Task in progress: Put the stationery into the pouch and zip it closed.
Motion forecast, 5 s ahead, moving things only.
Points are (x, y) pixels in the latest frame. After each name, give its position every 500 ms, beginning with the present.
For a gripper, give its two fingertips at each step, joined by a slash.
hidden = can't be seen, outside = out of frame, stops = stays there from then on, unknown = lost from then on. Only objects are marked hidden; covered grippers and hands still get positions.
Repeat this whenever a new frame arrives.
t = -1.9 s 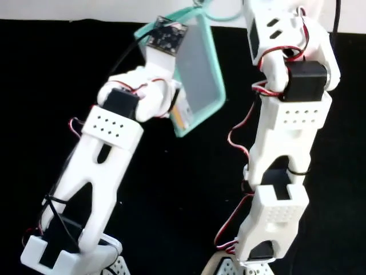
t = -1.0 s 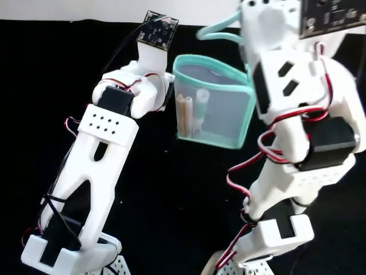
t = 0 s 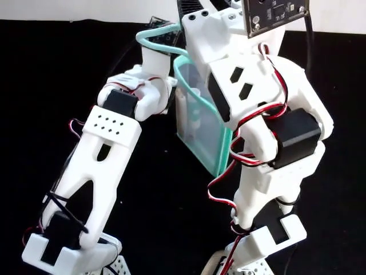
clear zip pouch with mint trim: (203, 115) (195, 114) (200, 109) (198, 109) (198, 109) (198, 109) (198, 109) (196, 110) (192, 111) (188, 113) (189, 115)
green and white glue stick: (194, 109) (189, 111) (190, 105) (188, 105) (188, 105) hidden (188, 105) (187, 106) (185, 108) (183, 110) (190, 109)
left gripper: (153, 92)/(158, 93) (116, 94)/(149, 97) (108, 102)/(154, 106) (148, 118)/(196, 123) (168, 128)/(195, 132) (180, 122)/(197, 126) (177, 113)/(221, 116) (171, 113)/(225, 112) (166, 116)/(210, 109) (161, 119)/(196, 107) (165, 116)/(191, 109)

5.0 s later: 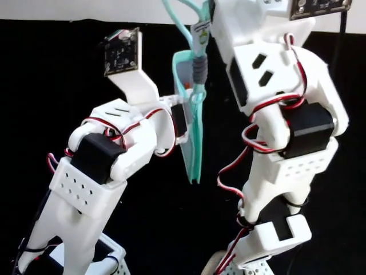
clear zip pouch with mint trim: (189, 115) (184, 112) (175, 116) (178, 117) (189, 119) (188, 118) (198, 118) (200, 117) stops
orange pen: hidden (181, 98) (174, 103) (176, 104) (182, 105) (179, 105) hidden hidden hidden hidden hidden
white pen: hidden hidden (173, 108) (175, 108) (182, 111) (180, 111) (184, 113) hidden hidden hidden hidden
green and white glue stick: (190, 109) hidden hidden hidden (191, 118) (189, 122) (194, 135) hidden hidden hidden hidden
left gripper: (165, 116)/(191, 109) (162, 108)/(180, 107) (157, 115)/(164, 116) (157, 115)/(170, 117) (159, 116)/(195, 124) (154, 123)/(196, 134) (162, 134)/(209, 147) (169, 132)/(218, 142) (175, 126)/(224, 132) (181, 121)/(229, 124) (185, 120)/(218, 121)

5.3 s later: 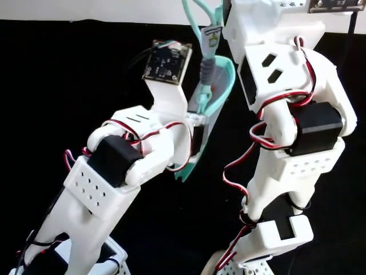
clear zip pouch with mint trim: (204, 116) (179, 115) (175, 112) (171, 111) (166, 111) (163, 110) (157, 107) (126, 108) (89, 112) (84, 112) (99, 135)
orange pen: hidden (187, 103) hidden hidden (181, 105) (178, 104) (174, 102) (141, 106) (101, 111) hidden (90, 139)
white pen: hidden (182, 107) hidden hidden (173, 110) (170, 108) (166, 105) (135, 109) (97, 114) hidden hidden
green and white glue stick: hidden (174, 138) hidden hidden (162, 133) (161, 132) (159, 131) (130, 136) (94, 142) hidden (77, 163)
left gripper: (186, 121)/(194, 123) (154, 117)/(159, 119) (153, 122)/(158, 124) (146, 120)/(150, 122) (137, 116)/(142, 118) (134, 115)/(139, 117) (130, 108)/(135, 110) (101, 95)/(106, 96) (65, 82)/(70, 82) (66, 83)/(72, 83) (116, 110)/(121, 111)
right gripper: outside outside outside outside outside (262, 3)/(266, 3) (248, 34)/(253, 34) (226, 57)/(231, 57) (204, 77)/(208, 76) (188, 82)/(204, 80) (195, 76)/(219, 74)

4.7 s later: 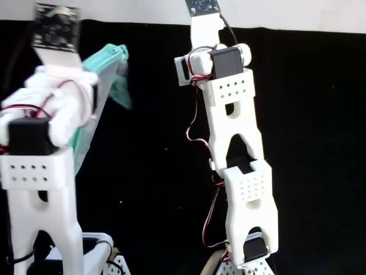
clear zip pouch with mint trim: (90, 111) (105, 150) (105, 153) (104, 156) stops
left gripper: (77, 87)/(83, 88) (141, 125)/(146, 127) (142, 119)/(158, 124) (143, 112)/(170, 121) (123, 92)/(152, 96) (111, 83)/(129, 87) (100, 120)/(116, 123) (105, 159)/(120, 162) (122, 150)/(125, 152) (119, 157)/(124, 159) (121, 164)/(126, 166)
right gripper: (183, 80)/(207, 77) (204, 73)/(228, 72) (209, 68)/(236, 67) (214, 63)/(244, 63) (228, 43)/(257, 41) (242, 47)/(270, 45) (249, 109)/(273, 105) (244, 142)/(265, 138) (236, 141)/(256, 137) (224, 158)/(244, 155) (222, 167)/(226, 166)

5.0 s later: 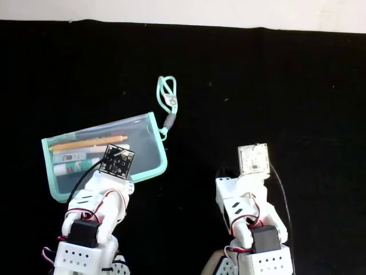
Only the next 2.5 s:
left gripper: (121, 164)/(126, 166) (118, 177)/(123, 179) (114, 180)/(119, 182) stops
right gripper: (222, 167)/(226, 166) (221, 170)/(226, 169) (227, 190)/(231, 189) (228, 194)/(232, 192) stops

